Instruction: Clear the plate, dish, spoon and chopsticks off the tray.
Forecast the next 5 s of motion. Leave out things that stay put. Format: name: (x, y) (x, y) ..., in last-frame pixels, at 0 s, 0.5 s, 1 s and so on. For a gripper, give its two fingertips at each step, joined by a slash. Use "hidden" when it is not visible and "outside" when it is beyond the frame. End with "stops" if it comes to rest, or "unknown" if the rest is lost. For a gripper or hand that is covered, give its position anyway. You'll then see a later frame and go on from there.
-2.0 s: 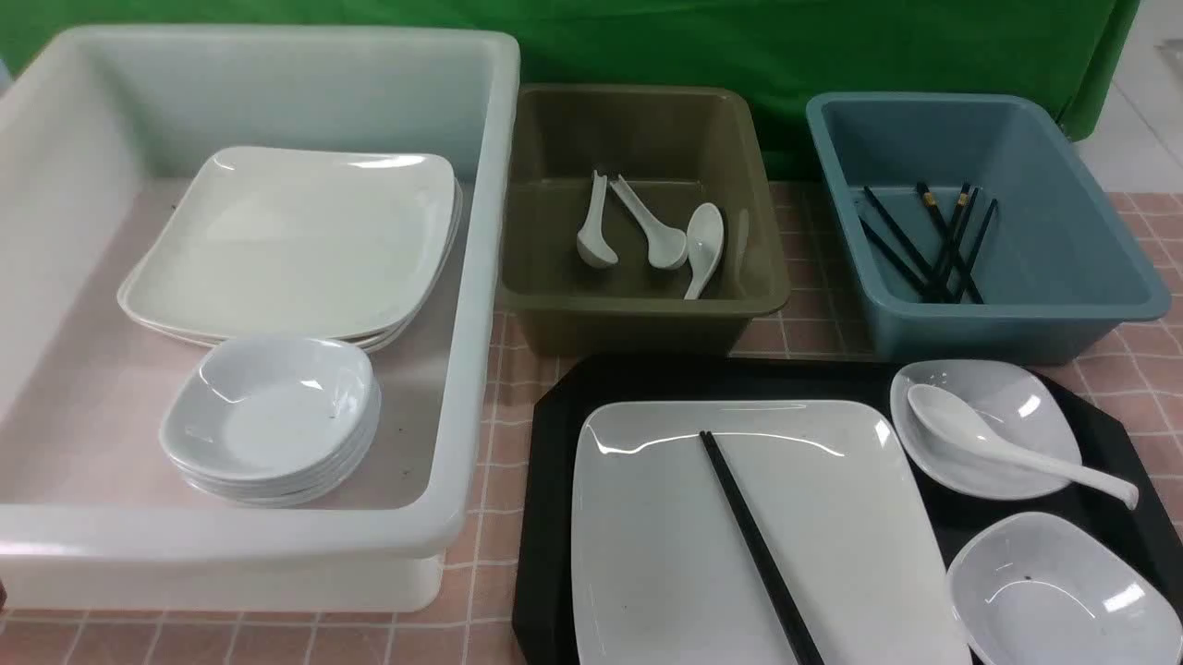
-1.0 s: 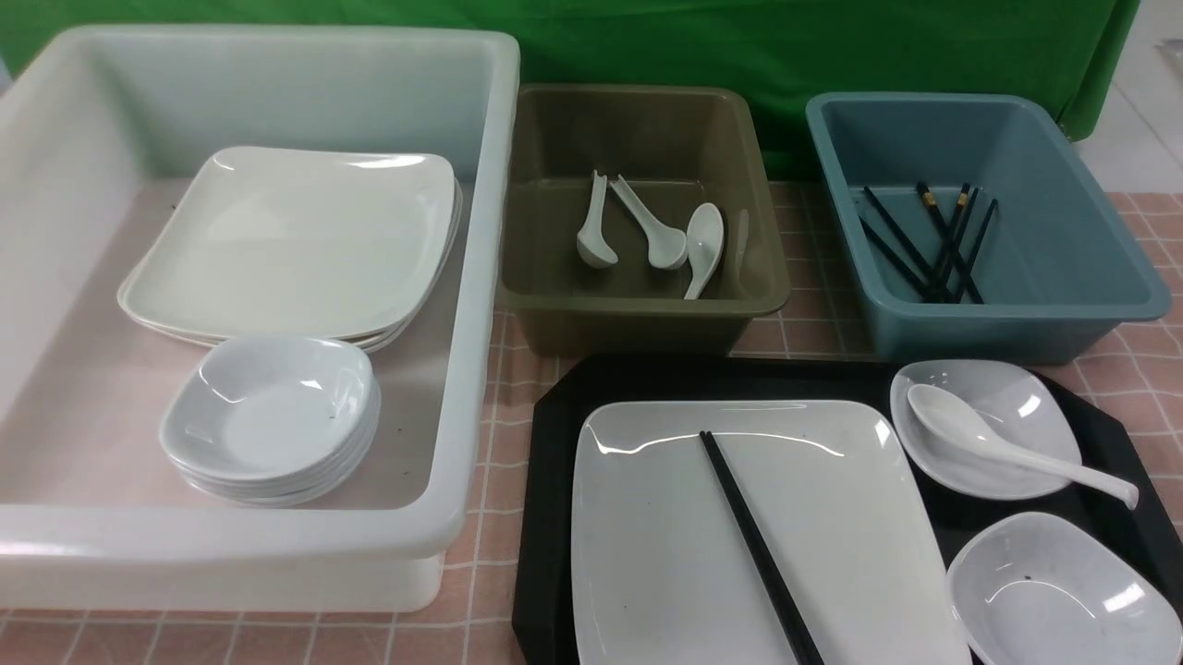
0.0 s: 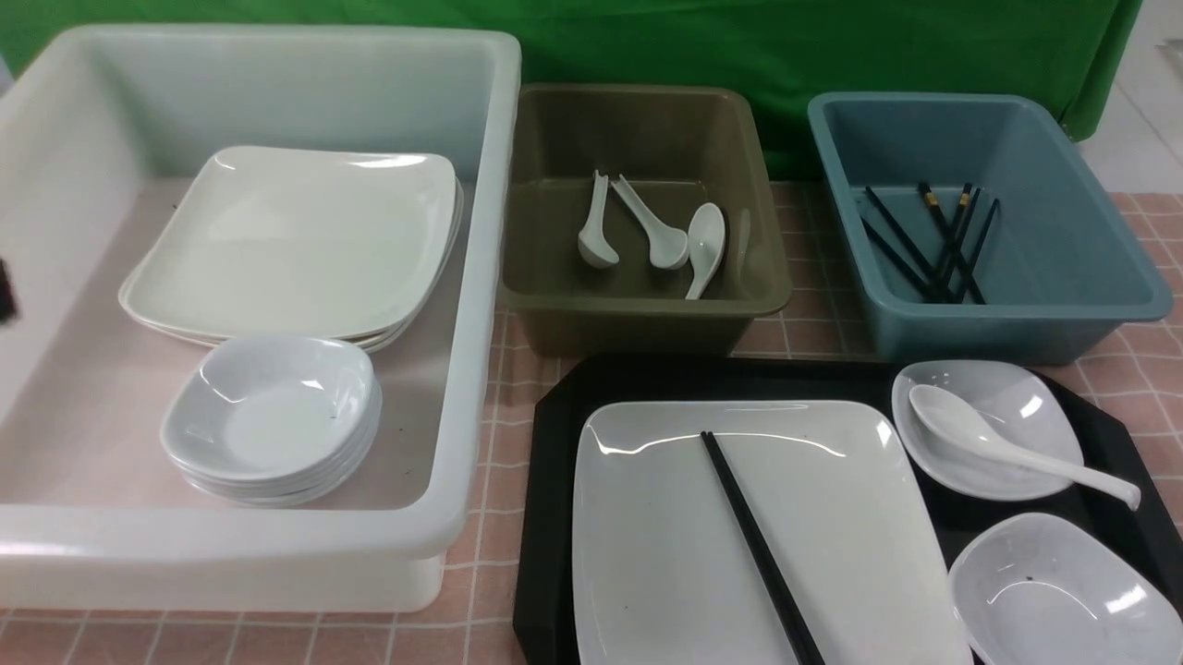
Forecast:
white soup spoon: (1009, 441) (1009, 441) (1009, 441) (1009, 441) (1006, 444) (1003, 447) (974, 435) (841, 363) (709, 291) (656, 262) hidden
robot's left gripper: outside (143, 377)/(147, 376) (230, 383)/(231, 383) (645, 425)/(645, 425) (805, 412)/(806, 413) (808, 407)/(809, 408) (703, 249)/(705, 249) (426, 151)/(428, 152) (526, 232)/(527, 233) (694, 415)/(695, 415) (724, 516)/(726, 517)
robot's right gripper: outside outside (1115, 386)/(1120, 383) (1053, 412)/(1098, 389) (999, 420)/(1043, 387) (993, 449)/(1014, 432) (934, 425)/(956, 403) (676, 126)/(702, 116) (653, 181)/(703, 166) (872, 98)/(876, 96) (1042, 467)/(1083, 447)

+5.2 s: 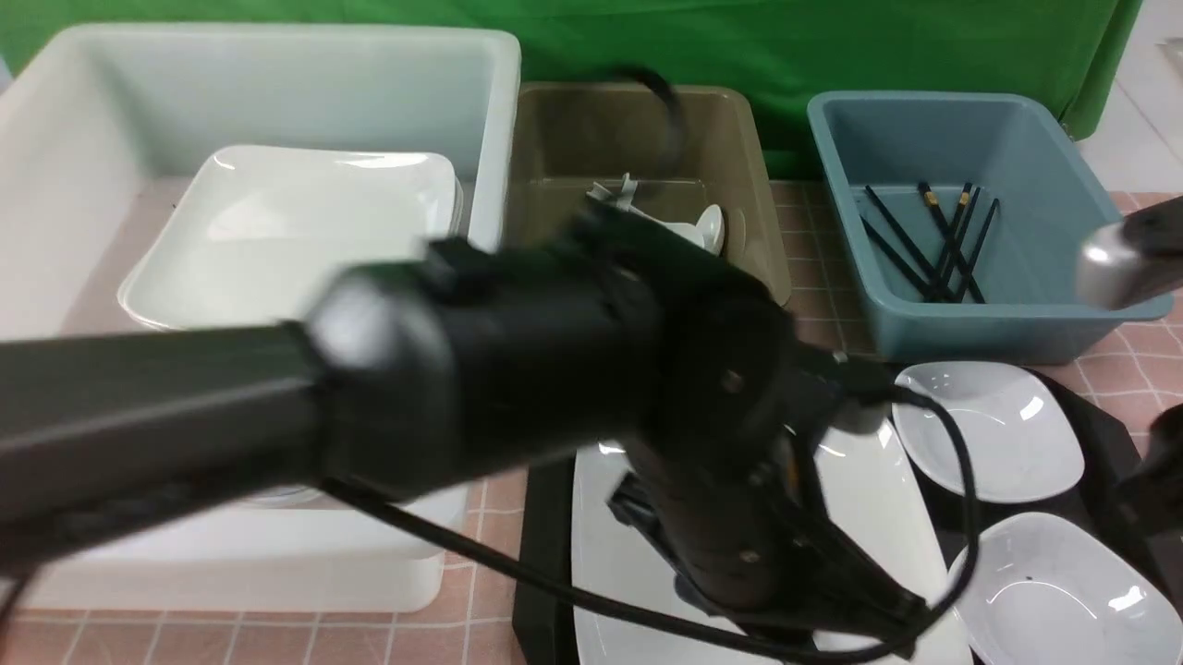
pair of black chopsticks: hidden (763, 552) hidden (935, 340) (959, 307) (1020, 280) (1024, 264) (981, 244) (948, 239) (926, 241) (904, 244)
robot's left gripper: (777, 617)/(804, 630) (781, 649)/outside outside (833, 571)/(851, 579) (925, 285)/(943, 285) (1033, 374)/(1050, 368) (1045, 247)/(1054, 232) (1045, 274)/(1052, 259) (1011, 267)/(1029, 223) (984, 242)/(1003, 183) (941, 135)/(942, 135)
robot's right gripper: (1125, 424)/(1174, 404) outside outside outside outside outside outside outside outside outside outside

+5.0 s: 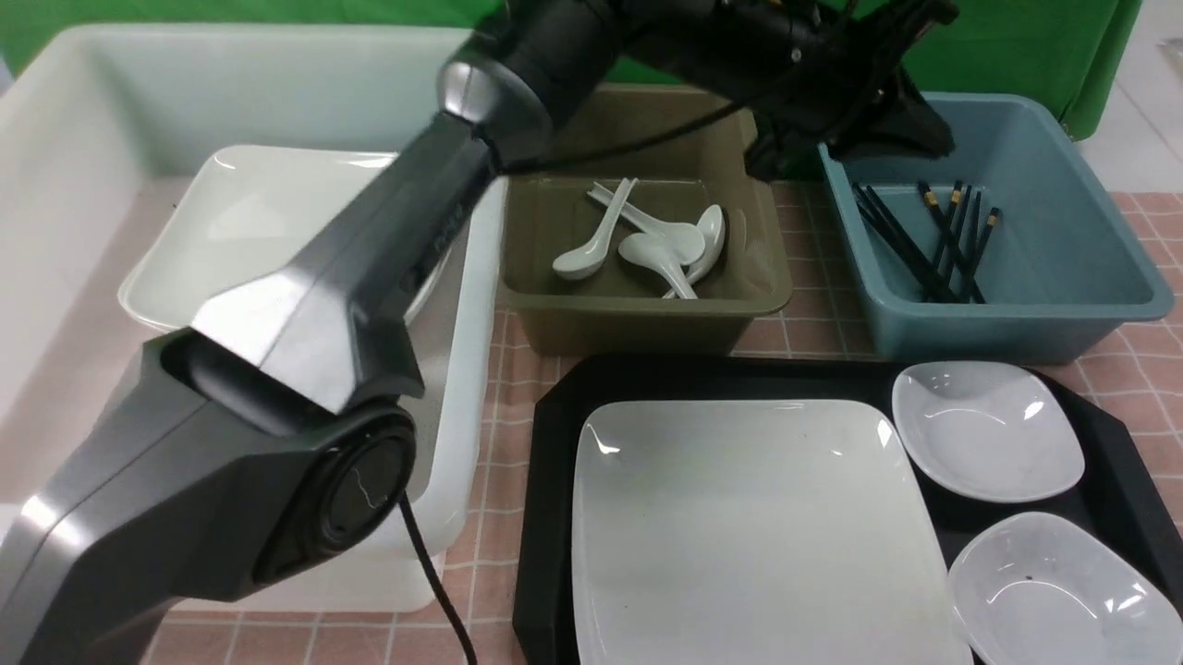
small white dish: (1065, 598) (1065, 598) (1065, 598) (1065, 598) (1069, 598) (1070, 535) (901, 422) (499, 378) (263, 369) (268, 399) (268, 401)
robot's left gripper: (941, 135)/(942, 135) outside (669, 255)/(671, 256) (648, 593)/(649, 595) (725, 555)/(727, 557) (719, 525)/(721, 526) (326, 221)/(328, 221) outside outside (96, 247)/(98, 247) (585, 430)/(585, 430)
robot's right gripper: outside outside (1050, 555)/(1071, 533) (1006, 657)/(1062, 591) (983, 661)/(1033, 601) (1032, 594)/(1042, 584) (793, 213)/(802, 205) (249, 230)/(258, 221) (241, 377)/(261, 351) (458, 212)/(474, 185) (967, 262)/(987, 247)

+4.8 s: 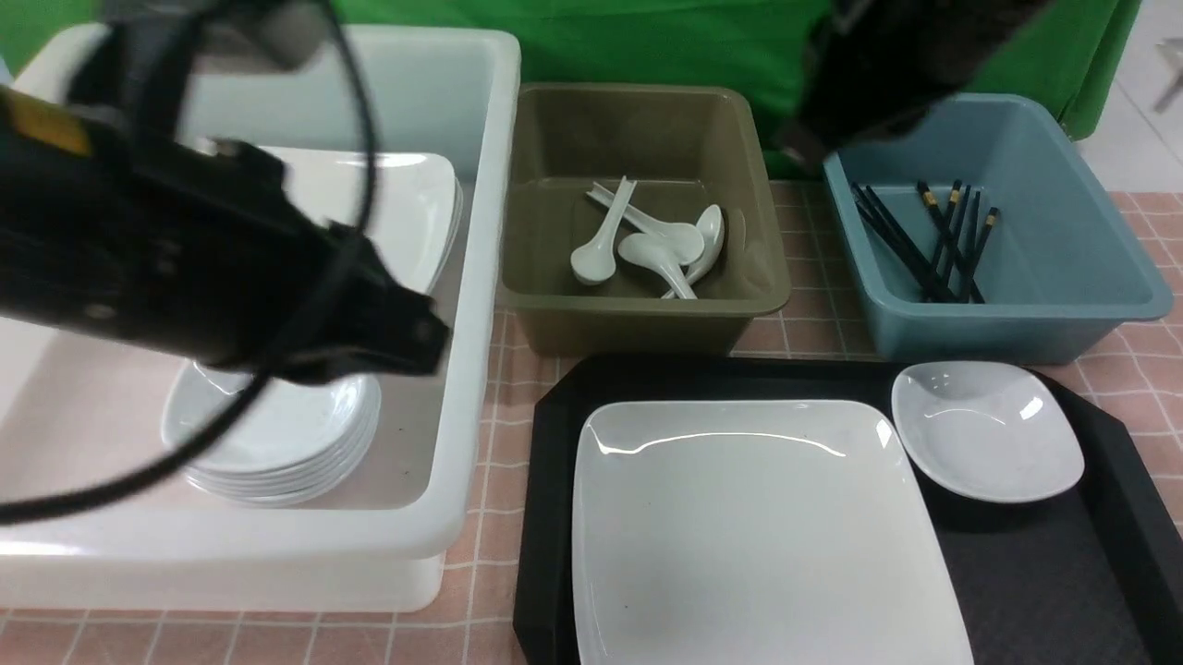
small white dish: (987, 430) (987, 430) (1006, 430) (970, 428) (716, 416) (463, 403) (261, 393) stops
robot's left gripper: (430, 338)/(431, 338) (620, 426)/(622, 426) (609, 424)/(611, 425) (593, 397)/(595, 398) (139, 141)/(141, 141) outside outside (316, 241)/(318, 241) (522, 365)/(524, 366) stops
robot's right gripper: (808, 100)/(813, 96) (973, 452)/(1019, 403) (950, 497)/(979, 454) (977, 393)/(983, 385) (550, 149)/(559, 140) (241, 314)/(250, 304) (209, 357)/(287, 273) (811, 121)/(815, 118) (949, 439)/(998, 432) (863, 399)/(918, 396) (843, 439)/(876, 433)

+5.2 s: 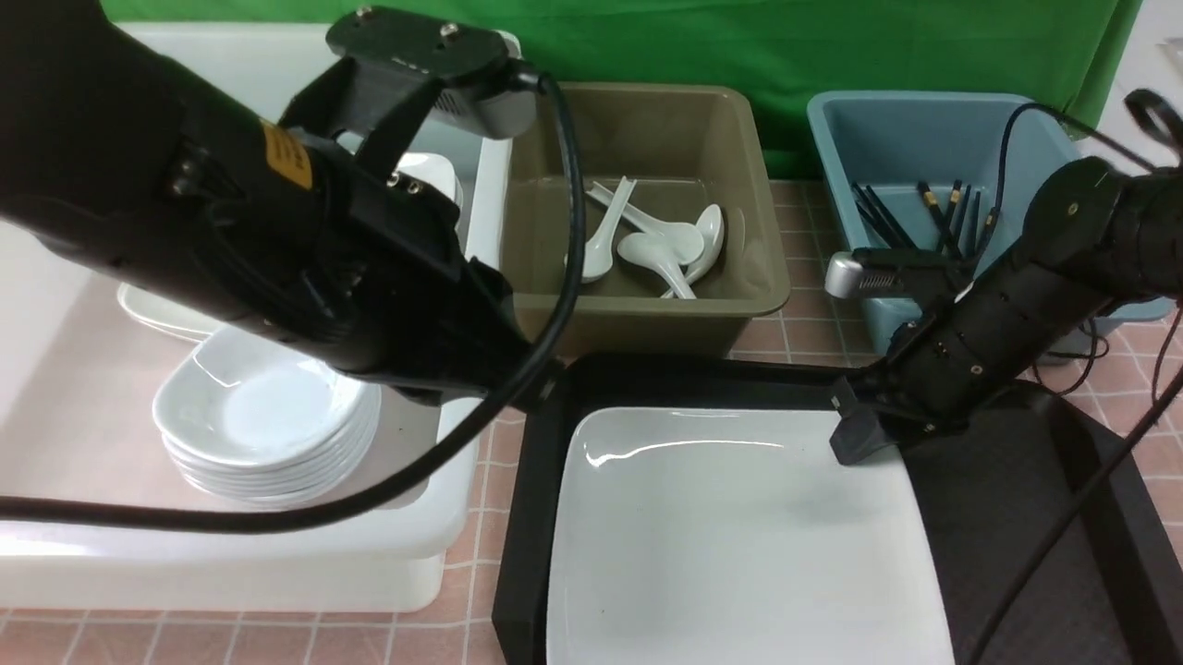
large white square plate: (745, 556) (772, 406) (591, 133) (369, 59) (251, 132) (278, 161) (276, 197) (269, 239) (290, 236) stops
robot's left gripper: (519, 362)/(521, 363) (375, 295)/(376, 295) (63, 215)/(65, 215) outside outside outside outside outside (97, 350)/(99, 350) (184, 363)/(186, 363) (157, 263)/(158, 263)
robot's right gripper: (851, 441)/(880, 435) (929, 234)/(938, 231) outside outside (424, 4)/(434, 2) (430, 56)/(440, 53) (415, 51)/(465, 35) outside outside outside outside

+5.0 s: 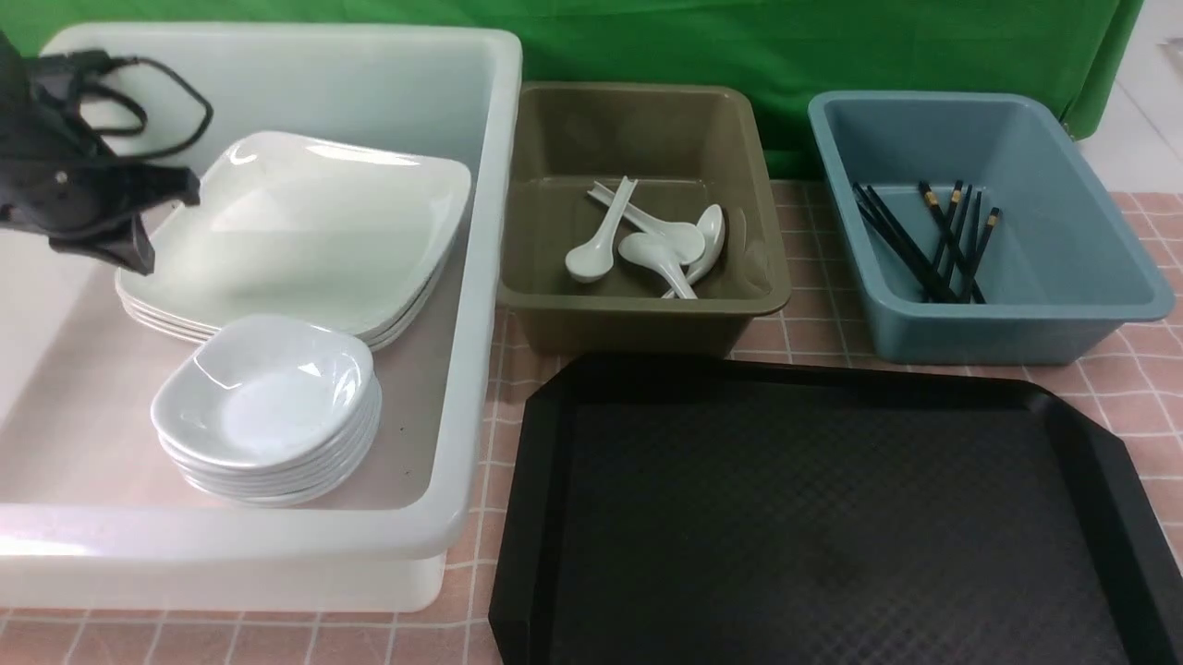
robot's left gripper: (157, 263)/(158, 263) outside outside outside outside outside outside stops

